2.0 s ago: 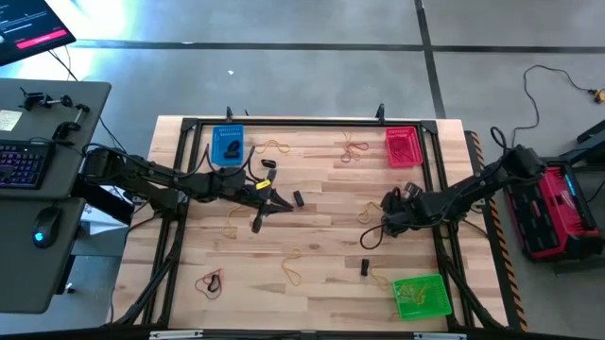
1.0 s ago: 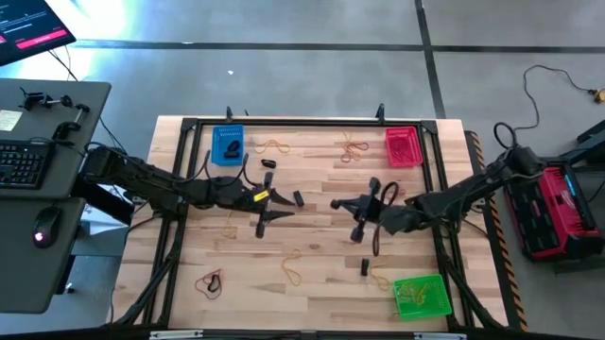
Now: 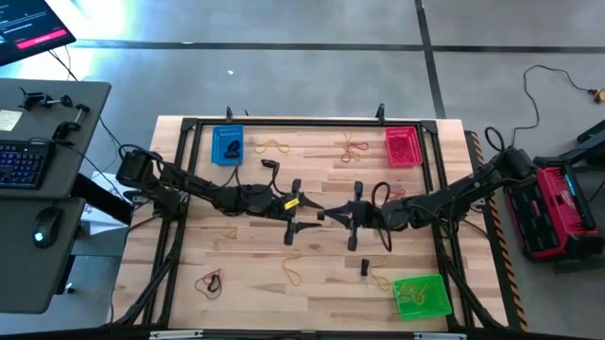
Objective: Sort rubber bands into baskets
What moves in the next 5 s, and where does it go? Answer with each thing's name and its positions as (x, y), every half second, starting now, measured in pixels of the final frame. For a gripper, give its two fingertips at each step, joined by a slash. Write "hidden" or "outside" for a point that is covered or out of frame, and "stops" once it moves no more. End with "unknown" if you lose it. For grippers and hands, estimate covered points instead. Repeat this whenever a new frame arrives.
black rubber band: (320, 215) (320, 215) (320, 214) (305, 201) (285, 184) hidden hidden hidden hidden hidden hidden
robot's left gripper: (324, 210)/(322, 225) (324, 217)/(324, 218) (323, 217)/(323, 218) (308, 203)/(308, 203) (264, 171)/(264, 171) (231, 149)/(231, 149) (223, 146)/(223, 146) (226, 152)/(226, 152) (225, 151)/(227, 153) (224, 144)/(228, 148) (237, 136)/(241, 140)
robot's right gripper: (324, 212)/(324, 212) (324, 212)/(324, 212) (324, 209)/(325, 204) (331, 202)/(335, 192) (335, 194)/(337, 191) (335, 193)/(335, 192) (335, 193)/(335, 193) (335, 193)/(335, 193) (335, 190)/(335, 190) (336, 189)/(336, 189) (333, 185)/(336, 181)

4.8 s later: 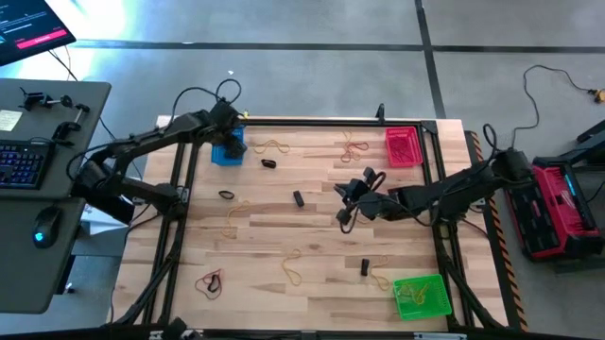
yellow rubber band: (291, 267) (291, 267) (291, 267) (291, 267) (291, 267) (291, 267) (291, 267) (291, 266) (288, 261) (294, 252) (302, 251)
robot's left gripper: (230, 137)/(234, 141) (250, 144)/(253, 148) (269, 174)/(270, 179) (266, 226)/(263, 232) (278, 245)/(275, 254) (287, 246)/(282, 262) (290, 253)/(285, 270) (288, 259)/(285, 267) (287, 253)/(287, 254) (295, 246)/(295, 246) (302, 248)/(302, 248)
robot's right gripper: (334, 187)/(335, 185) (333, 186)/(337, 180) (332, 197)/(335, 191) (328, 202)/(331, 195) (328, 201)/(331, 195) (327, 201)/(331, 195) (327, 201)/(330, 195) (327, 201)/(330, 195) (325, 220)/(328, 213) (306, 246)/(310, 232) (306, 252)/(309, 240)

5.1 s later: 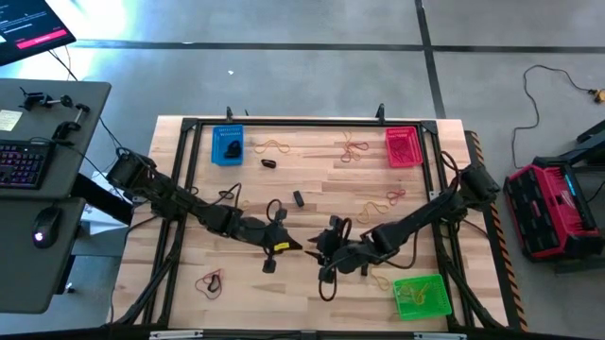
yellow rubber band: (303, 251) (305, 251) hidden hidden hidden hidden hidden hidden hidden (416, 290) (416, 290)
robot's left gripper: (302, 248)/(302, 248) (303, 250)/(303, 250) (304, 251)/(302, 260) (304, 250)/(301, 261) (304, 250)/(301, 260) (304, 250)/(302, 260) (304, 250)/(302, 260) (304, 249)/(301, 260) (297, 231)/(296, 238) (295, 215)/(295, 215) (296, 200)/(297, 207)
robot's right gripper: (306, 251)/(309, 242) (307, 246)/(307, 246) (327, 255)/(327, 255) (390, 272)/(390, 272) (414, 284)/(414, 284) (418, 290)/(418, 290) (421, 290)/(421, 290) (419, 293)/(420, 286) (408, 284)/(408, 284) (352, 250)/(352, 249) (328, 220)/(328, 220)

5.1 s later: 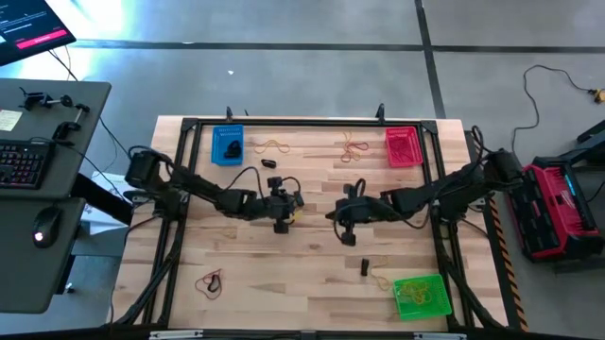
robot's left gripper: (296, 197)/(297, 205) (300, 194)/(302, 204) (301, 195)/(301, 205) (304, 195)/(304, 205) (302, 199)/(302, 205) (288, 194)/(288, 194) (247, 152)/(247, 152) (225, 137)/(225, 137) (228, 138)/(228, 138) (233, 140)/(233, 140) (232, 135)/(236, 137)

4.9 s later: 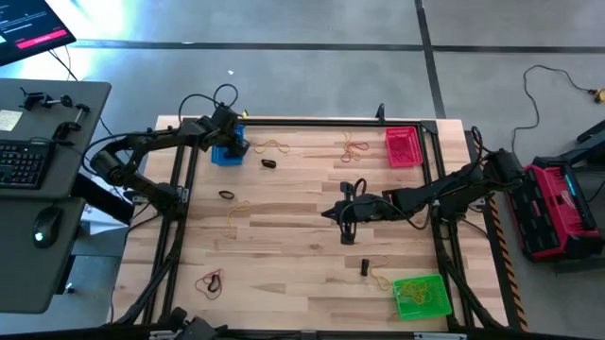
robot's left gripper: (233, 136)/(235, 138) (230, 134)/(235, 137) (229, 130)/(234, 134) (255, 136)/(256, 138) (269, 163)/(269, 164) (271, 174)/(272, 175) stops
robot's right gripper: (322, 215)/(322, 215) (322, 213)/(322, 213) (324, 199)/(324, 199) (333, 178)/(333, 177) (344, 152)/(350, 150) (344, 151)/(350, 149) (346, 153)/(351, 152) (347, 152)/(347, 152) (338, 151)/(338, 151) (333, 141)/(333, 141) (379, 133)/(379, 133)

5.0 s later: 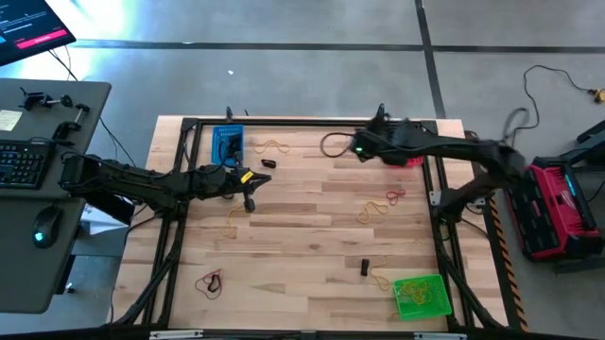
robot's left gripper: (271, 177)/(272, 178) (272, 177)/(272, 177) (272, 177)/(272, 178) (272, 177)/(272, 178) (272, 177)/(272, 178) (272, 177)/(272, 178) (272, 177)/(272, 178) (266, 195)/(266, 196) (243, 235)/(243, 236) (211, 271)/(211, 273) (207, 273)/(208, 280)
robot's right gripper: (379, 133)/(379, 133) (405, 142)/(405, 142) (407, 142)/(407, 142) (406, 143)/(406, 143) (404, 147)/(404, 147) (399, 151)/(403, 151) (399, 150)/(404, 150) (384, 147)/(385, 147) (363, 160)/(363, 160) (355, 167)/(356, 167) (353, 168)/(353, 168)

